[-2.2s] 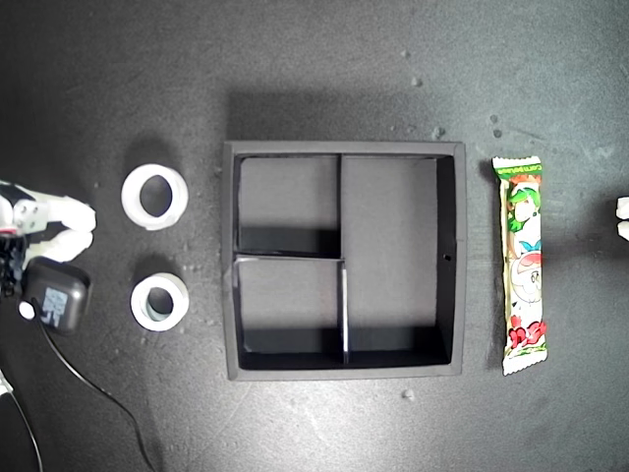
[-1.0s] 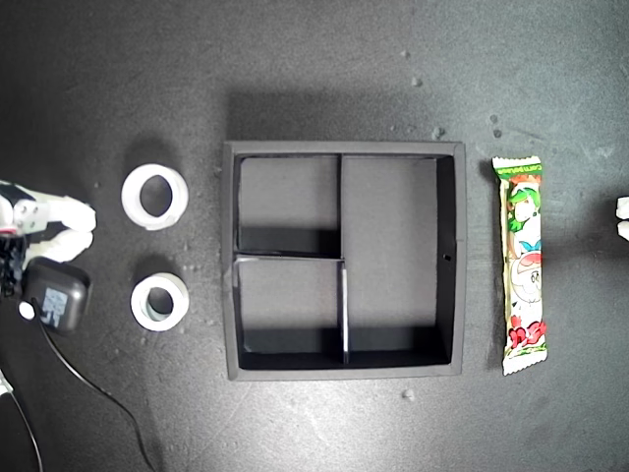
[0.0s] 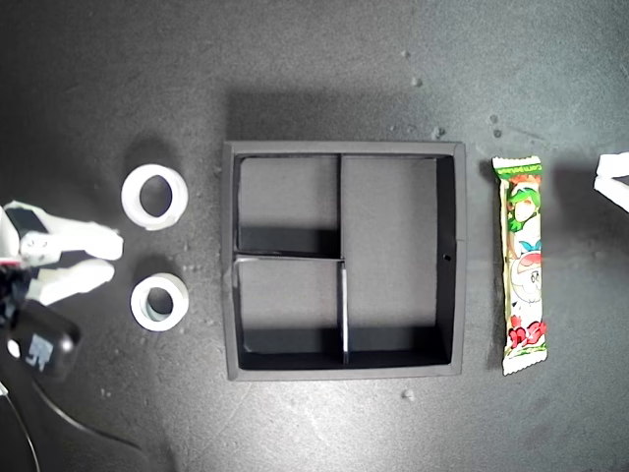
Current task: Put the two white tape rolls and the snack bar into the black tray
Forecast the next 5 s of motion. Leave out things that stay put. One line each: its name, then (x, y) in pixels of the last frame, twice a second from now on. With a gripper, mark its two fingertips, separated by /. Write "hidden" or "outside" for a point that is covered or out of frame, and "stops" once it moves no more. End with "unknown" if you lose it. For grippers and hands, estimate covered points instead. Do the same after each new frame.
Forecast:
white tape roll: (154, 197) (154, 197) (154, 197) (154, 197) (149, 201) (141, 198) (173, 189) (259, 208) (278, 212) stops
colorful wrapped snack bar: (522, 265) (522, 265) (522, 265) (522, 265) (524, 266) (528, 268) (513, 317) (441, 328) (414, 312) (403, 292) (391, 271)
left gripper: (121, 247)/(113, 269) (132, 198)/(111, 237) (154, 194)/(129, 232) (161, 195)/(135, 232) (153, 202)/(134, 229) (143, 203)/(130, 221) (178, 195)/(158, 218) (265, 214)/(248, 234) (245, 235)/(229, 255) (197, 257)/(178, 277) (148, 278)/(128, 299)
right gripper: (598, 169)/(595, 183) (581, 187)/(599, 228) (496, 235)/(548, 250) (486, 252)/(544, 264) (490, 257)/(537, 268) (496, 263)/(531, 273) (475, 324)/(515, 326) (400, 340)/(443, 339) (435, 318)/(477, 319) (500, 290)/(539, 294) (566, 262)/(602, 269)

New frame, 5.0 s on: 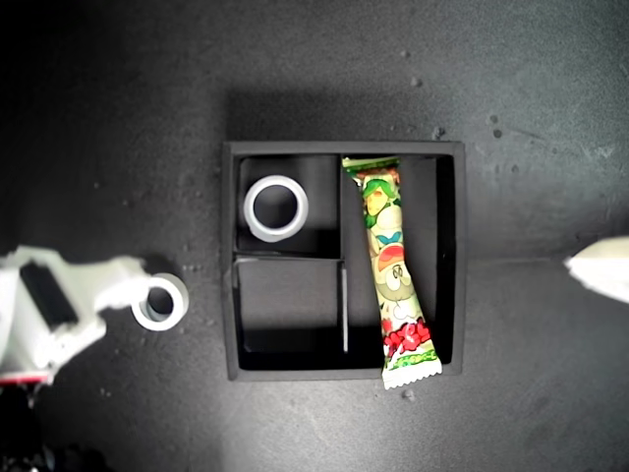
white tape roll: (159, 302) (159, 302) (159, 302) (159, 302) (150, 306) (140, 311) (227, 321) (272, 319) (267, 315) stops
left gripper: (148, 278)/(128, 299) (155, 290)/(130, 315) (161, 301)/(132, 332) (167, 313)/(135, 348) (155, 315)/(132, 342) (143, 317)/(130, 336) (232, 326)/(220, 344) (306, 324)/(276, 351) (272, 301)/(238, 331) (191, 267)/(171, 292) (110, 234)/(104, 253)
right gripper: (566, 262)/(602, 269) outside outside outside outside (615, 225)/(616, 241) (614, 225)/(615, 242) (617, 226)/(618, 243) (617, 224)/(618, 241) stops

